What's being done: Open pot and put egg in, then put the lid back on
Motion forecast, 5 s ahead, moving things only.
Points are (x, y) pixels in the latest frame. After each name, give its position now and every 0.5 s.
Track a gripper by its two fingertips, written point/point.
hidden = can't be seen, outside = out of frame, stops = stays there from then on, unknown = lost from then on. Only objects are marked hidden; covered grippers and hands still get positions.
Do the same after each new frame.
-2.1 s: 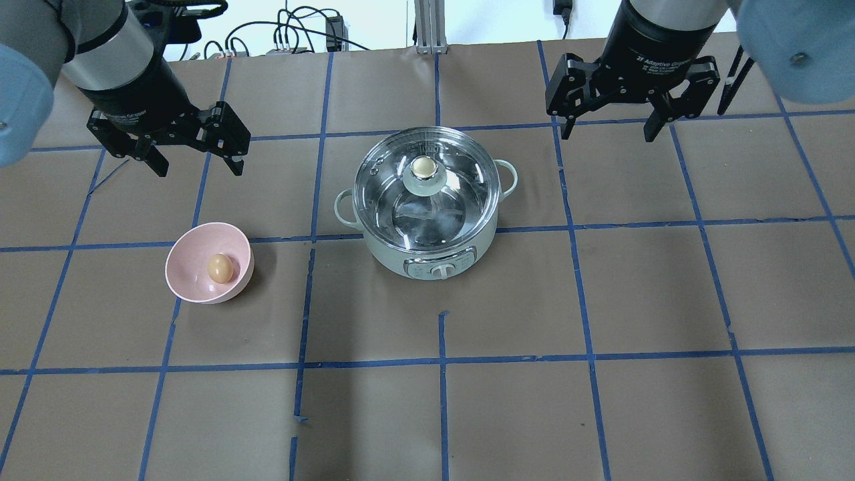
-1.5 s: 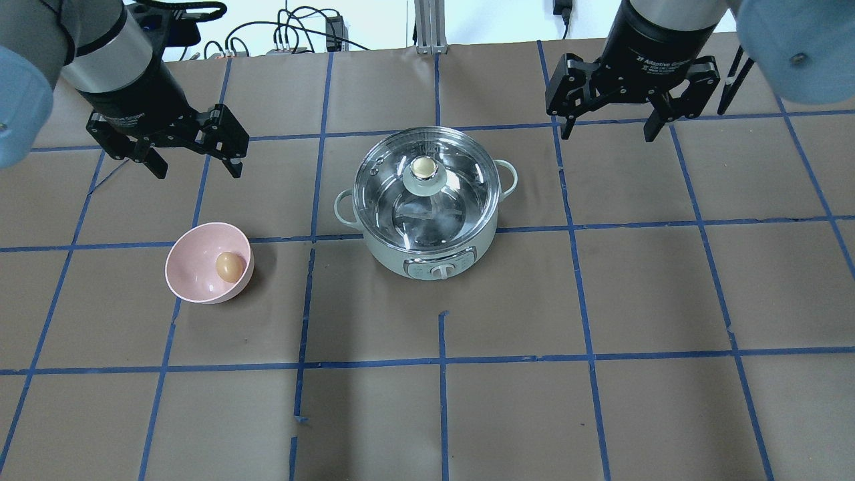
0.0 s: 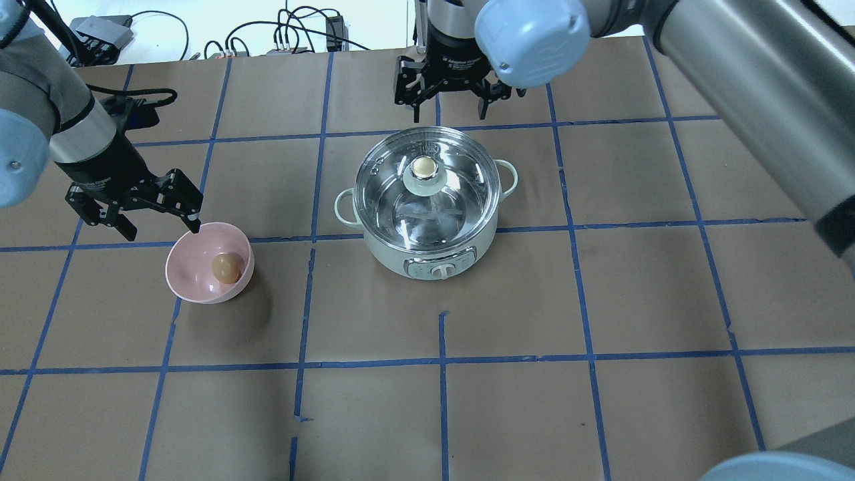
glass pot lid with knob: (427, 188) (427, 188) (427, 188) (427, 188) (427, 188) (432, 187) (448, 181) (493, 170) (600, 156) (638, 160) (637, 168)
robot's left gripper: (142, 243)/(199, 234) (161, 262)/(214, 254) (177, 275)/(226, 267) (182, 274)/(230, 266) (182, 271)/(231, 263) (184, 267)/(232, 260) (185, 263)/(232, 258) (188, 263)/(234, 259) (191, 261)/(236, 257) (193, 264)/(238, 259) (195, 268)/(240, 262)
robot's right gripper: (403, 131)/(461, 129) (400, 170)/(454, 167) (398, 167)/(451, 166) (396, 163)/(450, 162) (404, 168)/(443, 168) (409, 168)/(438, 168) (415, 144)/(448, 144) (462, 140)/(500, 141) (593, 117)/(632, 119) (620, 131)/(659, 133) (617, 136)/(655, 137)

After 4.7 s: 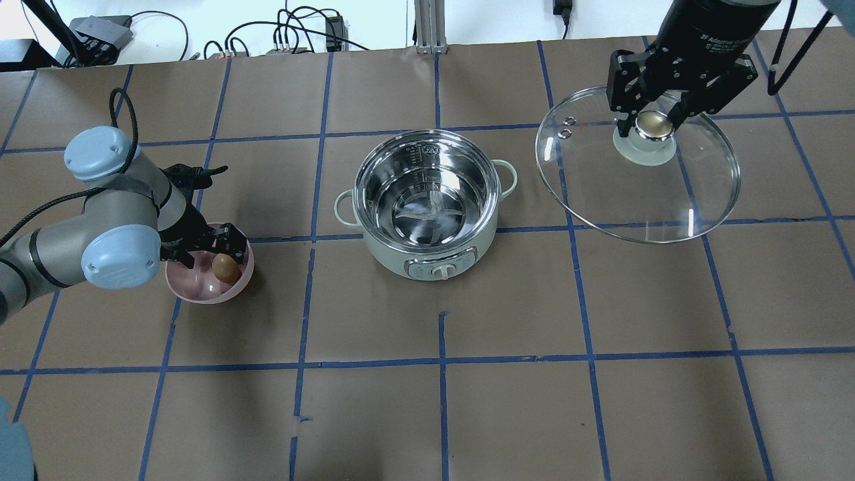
brown egg: (226, 269) (227, 269) (224, 267) (219, 266) (218, 266) (215, 259) (209, 248) (207, 234) (254, 194) (301, 161) (342, 174)
robot's left gripper: (194, 266)/(239, 261) (196, 269)/(241, 263) (200, 274)/(243, 268) (207, 271)/(236, 267) (209, 268)/(232, 265) (208, 266)/(232, 263) (206, 261)/(229, 259) (193, 238)/(218, 236) (207, 189)/(234, 185) (291, 164)/(318, 156) (362, 178)/(388, 171)

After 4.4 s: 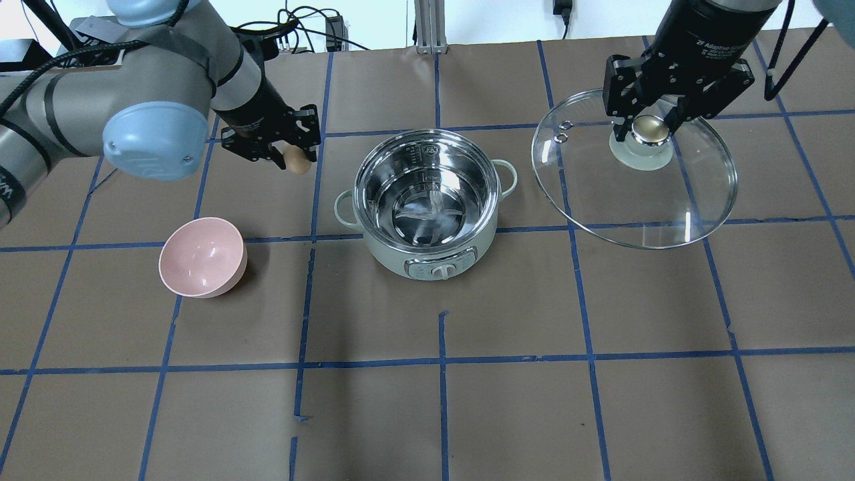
brown egg: (297, 159) (337, 173) (378, 187) (387, 202) stops
glass pot lid with knob: (635, 168) (635, 168) (635, 168) (635, 168) (635, 168) (634, 157) (591, 135) (506, 146) (439, 180) (431, 182) (428, 186)
robot's left gripper: (282, 164)/(309, 157) (358, 175)/(384, 168) (375, 190)/(400, 185) (367, 191)/(410, 182) (323, 172)/(374, 163) (229, 175)/(289, 167) (180, 183)/(248, 178) (172, 173)/(242, 168) stops
robot's right gripper: (616, 137)/(655, 138) (616, 136)/(655, 138) (616, 136)/(655, 138) (616, 136)/(655, 138) (616, 136)/(655, 137) (616, 130)/(655, 132) (561, 102)/(599, 102) (456, 124)/(490, 125) (418, 158)/(449, 159) (413, 161)/(443, 162) (408, 163)/(438, 163)

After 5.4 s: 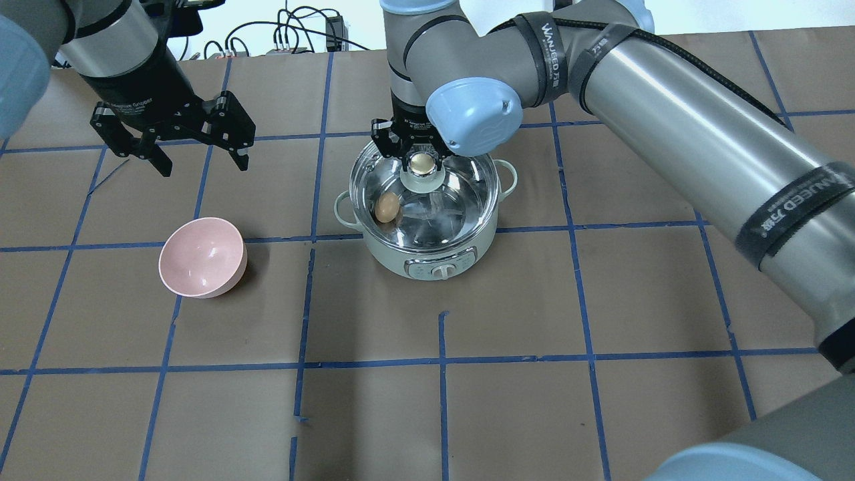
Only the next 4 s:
robot's right gripper: (406, 166)/(435, 166) (411, 168)/(440, 167) (410, 168)/(439, 167) (409, 166)/(438, 166) (410, 168)/(439, 167) (400, 156)/(457, 154) (454, 148)/(523, 145) (555, 129)/(626, 124) (578, 122)/(650, 120)

